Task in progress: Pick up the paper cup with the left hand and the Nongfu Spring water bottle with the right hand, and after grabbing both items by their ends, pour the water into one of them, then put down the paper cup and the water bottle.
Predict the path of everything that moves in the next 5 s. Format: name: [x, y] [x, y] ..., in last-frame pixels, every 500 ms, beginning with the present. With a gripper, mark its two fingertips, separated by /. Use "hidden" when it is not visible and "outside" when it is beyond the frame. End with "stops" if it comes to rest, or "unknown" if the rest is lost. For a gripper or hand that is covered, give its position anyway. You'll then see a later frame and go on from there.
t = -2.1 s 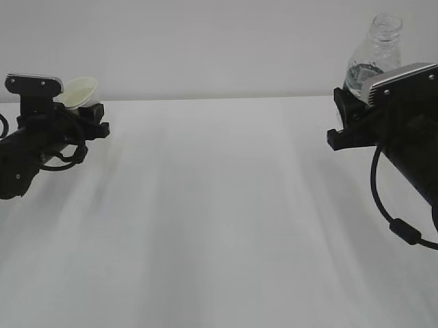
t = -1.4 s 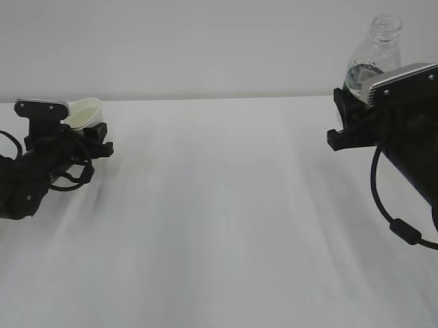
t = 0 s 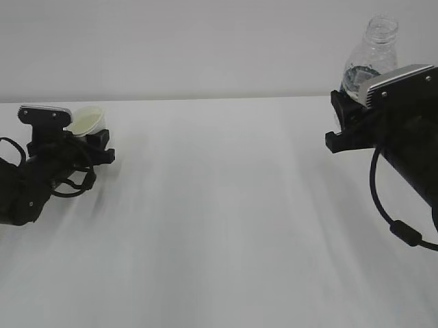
clear water bottle with green label: [363, 86] [363, 86] [363, 86] [363, 86] [363, 86] [365, 85] [371, 91] [372, 97] [367, 103] [361, 108] [350, 117]
robot's left gripper: [87, 131]/[107, 133] [83, 130]/[112, 133] [83, 131]/[113, 134] [77, 143]/[108, 146] [69, 157]/[100, 160] [71, 155]/[103, 160] [88, 155]/[120, 161] [91, 148]/[122, 156] [93, 145]/[124, 153] [96, 145]/[127, 154] [98, 138]/[128, 148]
robot's right gripper: [336, 98]/[364, 87] [336, 98]/[364, 87] [335, 98]/[363, 87] [335, 98]/[363, 87] [335, 98]/[363, 87] [336, 97]/[364, 88] [346, 101]/[374, 96] [347, 114]/[374, 109] [343, 124]/[369, 119] [338, 126]/[364, 122] [328, 131]/[352, 127]

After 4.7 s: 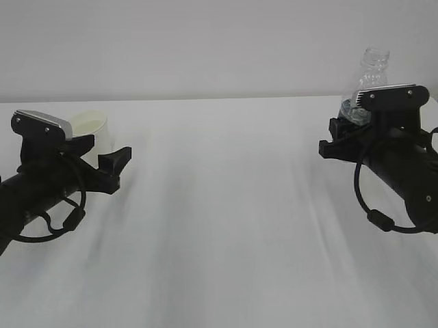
clear water bottle with green label: [359, 110] [346, 120] [347, 125] [347, 130] [343, 140] [342, 143] [342, 143] [345, 144] [347, 145] [344, 147] [343, 147]
robot's left gripper: [97, 142]/[128, 152] [98, 138]/[129, 148] [100, 138]/[130, 149] [100, 138]/[130, 149] [101, 139]/[131, 149] [102, 139]/[132, 149] [102, 139]/[132, 150] [102, 139]/[132, 150] [102, 139]/[132, 149] [102, 139]/[132, 149] [98, 123]/[129, 133]
robot's right gripper: [334, 127]/[360, 123] [323, 136]/[347, 133] [325, 143]/[348, 140] [326, 143]/[350, 140] [325, 153]/[348, 149] [323, 151]/[346, 147] [317, 150]/[348, 145] [322, 149]/[354, 143] [327, 152]/[360, 148] [320, 159]/[354, 153] [320, 151]/[355, 145]

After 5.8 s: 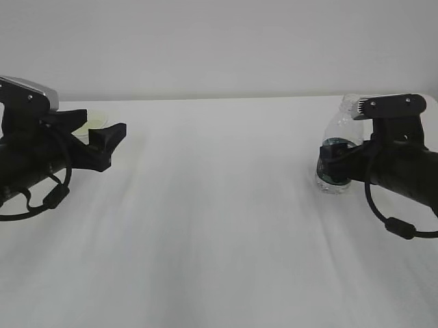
robot's left gripper: [90, 117]/[123, 128] [77, 110]/[111, 122] [50, 87]/[88, 98] [11, 56]/[53, 65] outside outside outside stops
robot's right gripper: [324, 155]/[360, 149] [329, 153]/[366, 146] [340, 140]/[379, 134] [355, 124]/[397, 117] [374, 112]/[419, 105] [400, 101]/outside outside outside outside outside outside

